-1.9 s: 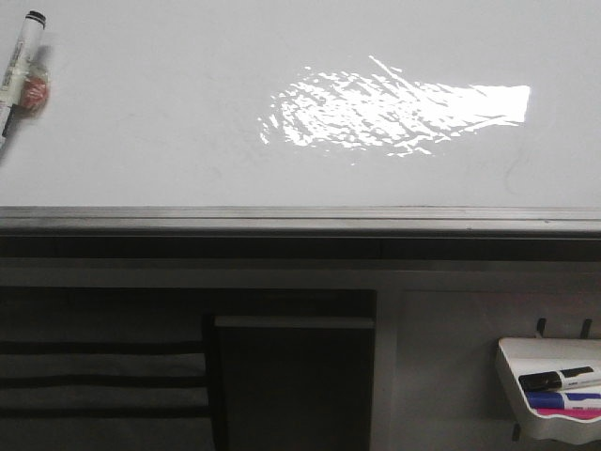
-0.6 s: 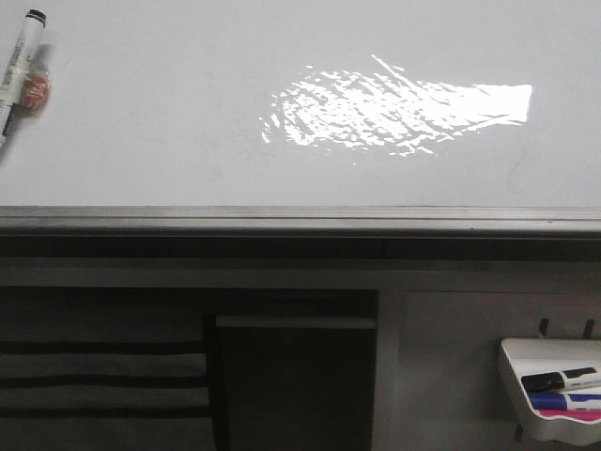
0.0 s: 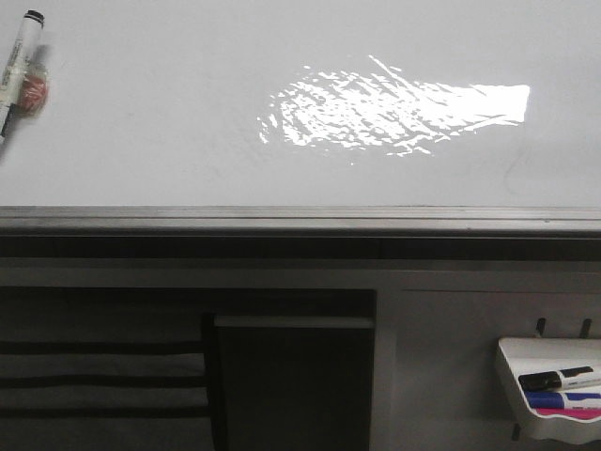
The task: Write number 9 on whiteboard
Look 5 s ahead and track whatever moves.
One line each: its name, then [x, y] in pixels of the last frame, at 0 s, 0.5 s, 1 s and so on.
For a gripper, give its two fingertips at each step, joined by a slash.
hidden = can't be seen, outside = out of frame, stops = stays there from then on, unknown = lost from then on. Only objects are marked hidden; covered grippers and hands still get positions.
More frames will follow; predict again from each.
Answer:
white marker with taped red magnet: [15, 81] [15, 81] [15, 81] [15, 81] [15, 81] [15, 81] [14, 80] [14, 83] [18, 85] [16, 73] [41, 59]
left gripper: outside outside outside outside outside outside [9, 130]/[8, 100] [21, 132]/[16, 107] [28, 135]/[23, 115] [22, 135]/[21, 115] [21, 115]/[19, 86]

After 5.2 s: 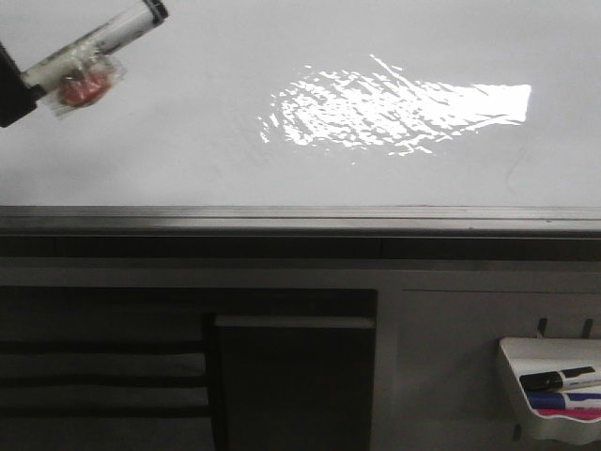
white marker with taped red magnet: [77, 60] [174, 81] [183, 79] [187, 76] [205, 67] [308, 34] [490, 24] [456, 71] [430, 89] [420, 81] [414, 66]
left gripper: [21, 115]/[19, 86] [103, 143]/[109, 98] [116, 146]/[122, 98] [119, 144]/[126, 95] [113, 131]/[123, 82] [75, 86]/[96, 43] outside outside outside outside outside
right gripper: outside outside [222, 83]/[246, 58] [225, 82]/[248, 57] [241, 74]/[262, 50] [338, 39]/[360, 24] [514, 23]/[543, 28] [469, 71]/[498, 76] [442, 85]/[471, 89] [437, 77]/[462, 76] [437, 65]/[458, 57]

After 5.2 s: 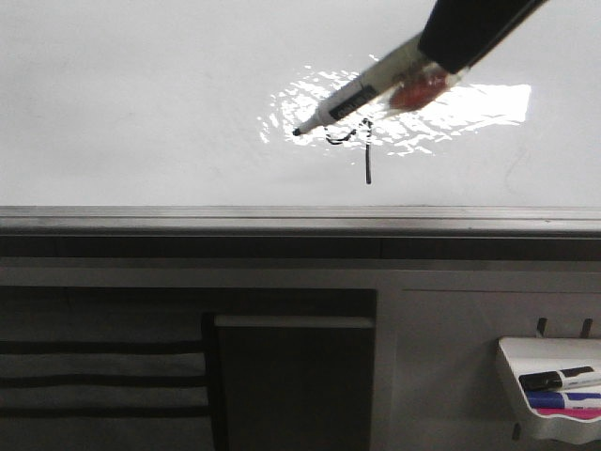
white marker with taped red magnet: [411, 60] [395, 1] [399, 0] [331, 9] [246, 20] [87, 52] [2, 84] [0, 94] stops
left gripper: outside [250, 43]/[249, 14] [344, 59]/[330, 17] [292, 65]/[278, 25] [216, 71]/[206, 35] outside [9, 86]/[0, 137] outside outside outside outside

